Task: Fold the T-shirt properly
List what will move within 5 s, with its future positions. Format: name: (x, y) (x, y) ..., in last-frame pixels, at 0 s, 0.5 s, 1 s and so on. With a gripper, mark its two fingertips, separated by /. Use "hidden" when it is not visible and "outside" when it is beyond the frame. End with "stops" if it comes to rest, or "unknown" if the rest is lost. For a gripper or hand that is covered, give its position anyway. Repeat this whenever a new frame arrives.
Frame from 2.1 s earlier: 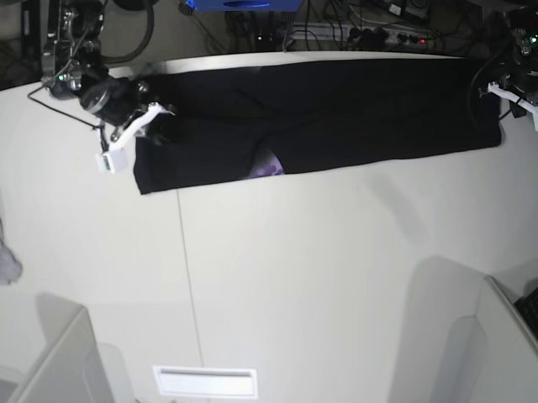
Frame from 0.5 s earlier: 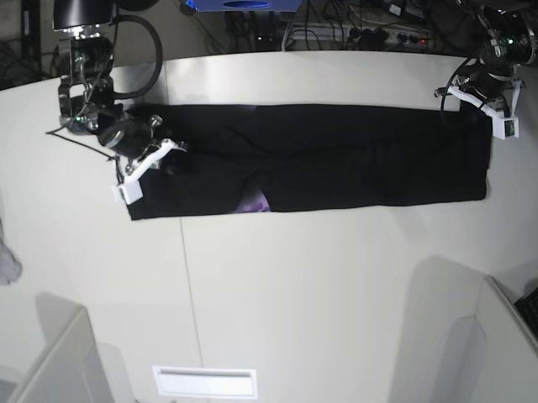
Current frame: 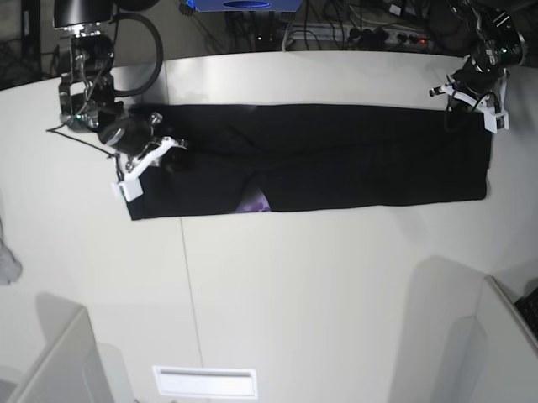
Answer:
black T-shirt with sun print: (308, 159) (308, 159) (308, 159) (308, 159) (308, 159) (308, 159) (308, 159) (308, 159) (317, 157) (329, 156) (331, 155)
robot's left gripper: (451, 112)/(451, 112) (460, 136)/(460, 136) (465, 150)/(465, 150) (466, 153)/(466, 153) (475, 157)/(475, 157) (526, 162)/(525, 162) (520, 137)/(485, 146) (493, 153)/(460, 160) (463, 161)/(461, 161) (491, 152)/(488, 153) (488, 153)/(485, 153)

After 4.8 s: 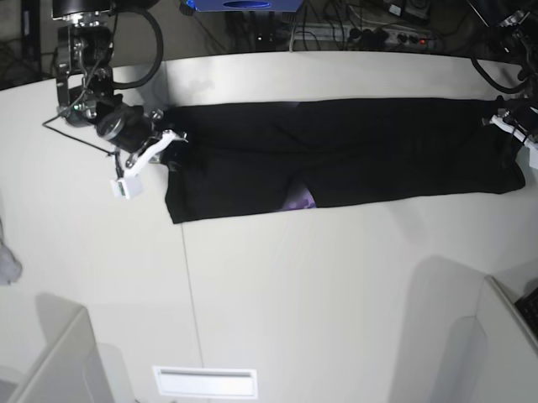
black T-shirt with sun print: (336, 154) (319, 156) (303, 156) (298, 157) stops
robot's left gripper: (500, 155)/(497, 155) (440, 160)/(436, 159) (395, 157)/(392, 156) (378, 164)/(375, 164) (361, 165)/(358, 164) (364, 165)/(361, 165) (368, 166)/(358, 164) (321, 173)/(289, 159) (403, 166)/(403, 166) (499, 130)/(499, 130) (482, 127)/(482, 127)
robot's right gripper: (185, 175)/(185, 175) (185, 174)/(185, 174) (185, 170)/(185, 170) (185, 170)/(185, 170) (186, 170)/(185, 170) (185, 170)/(185, 170) (186, 170)/(185, 170) (186, 170)/(186, 170) (166, 180)/(166, 180) (180, 190)/(151, 177) (202, 179)/(173, 168)

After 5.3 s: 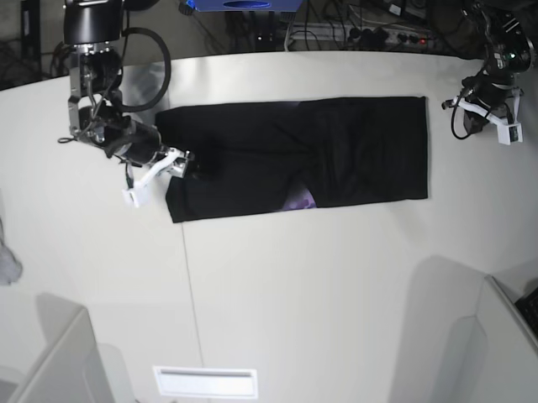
black T-shirt with sun print: (294, 156) (284, 156) (276, 156) (281, 156) (306, 154) (329, 153) stops
robot's left gripper: (468, 133)/(468, 133) (449, 143)/(449, 143) (417, 150)/(417, 150) (400, 153)/(400, 153) (399, 148)/(399, 148) (399, 144)/(399, 144) (393, 145)/(393, 144) (369, 151)/(368, 151) (370, 150)/(370, 150) (405, 131)/(405, 131) (447, 115)/(447, 115)
robot's right gripper: (207, 177)/(181, 168) (191, 176)/(190, 175) (175, 183)/(172, 183) (205, 191)/(203, 191) (271, 182)/(269, 183) (324, 181)/(321, 182) (361, 173)/(358, 174) (361, 186)/(359, 187) (369, 183)/(366, 184) (375, 178)/(373, 179) (383, 167)/(381, 168)

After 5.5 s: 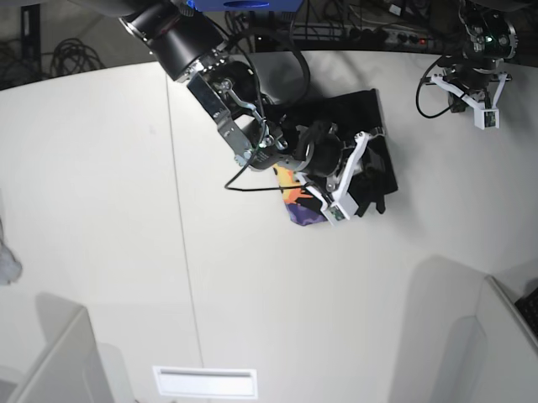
black T-shirt with sun print: (331, 155) (332, 154) (333, 153) (334, 152) (336, 151) (340, 149) (341, 148) (341, 148) (340, 147) (338, 146) (319, 142)
robot's left gripper: (451, 112)/(451, 112) (451, 112)/(451, 112) (451, 107)/(451, 107) (435, 111)/(435, 111) (502, 93)/(502, 93) (502, 88)/(502, 88) (470, 115)/(467, 116) (419, 140)/(395, 151) (395, 145)/(369, 157) (368, 144)/(363, 144) (355, 153)/(349, 151)
robot's right gripper: (380, 177)/(377, 178) (377, 175)/(375, 176) (388, 173)/(365, 182) (355, 189)/(355, 189) (349, 185)/(348, 185) (406, 162)/(406, 162) (329, 190)/(329, 190) (243, 172)/(242, 172) (190, 164)/(190, 164) (154, 149)/(154, 149) (129, 136)/(129, 136)

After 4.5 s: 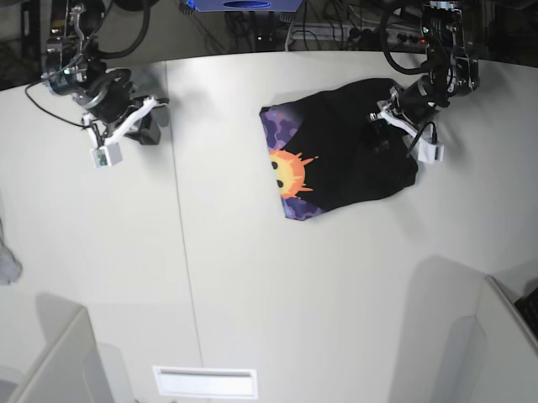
black T-shirt with sun print: (338, 146) (319, 142) (298, 148) (296, 150) (295, 147) (286, 144) stops
robot's left gripper: (368, 144)/(363, 144) (355, 153)/(349, 151) (326, 174)/(321, 168) (313, 178)/(312, 171) (296, 178)/(297, 171) (281, 170)/(281, 164) (282, 171)/(282, 164) (281, 211)/(283, 168) (294, 264)/(283, 214) (351, 195)/(351, 195) (381, 134)/(381, 134)
robot's right gripper: (154, 149)/(154, 149) (129, 136)/(129, 136) (127, 122)/(127, 122) (121, 114)/(121, 114) (128, 113)/(128, 113) (128, 114)/(127, 114) (127, 116)/(127, 116) (127, 116)/(126, 116) (125, 117)/(125, 117) (108, 110)/(108, 110) (134, 73)/(134, 73)

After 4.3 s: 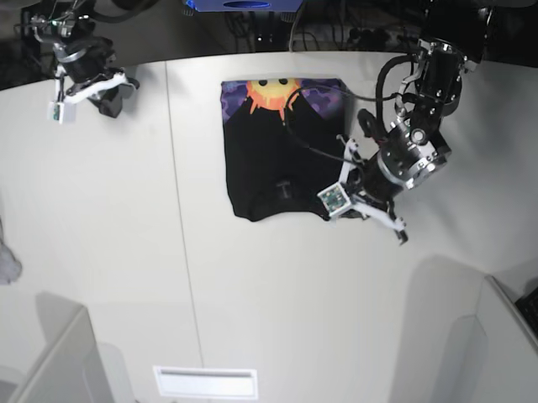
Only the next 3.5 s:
robot's left gripper: (336, 219)/(335, 217) (363, 149)/(363, 149) (390, 94)/(390, 94) (398, 29)/(397, 29) (374, 4)/(374, 4) (341, 8)/(341, 8) (342, 19)/(342, 19) unknown
robot's right gripper: (111, 120)/(111, 120) (125, 95)/(125, 95) (136, 44)/(136, 44) outside outside outside outside unknown

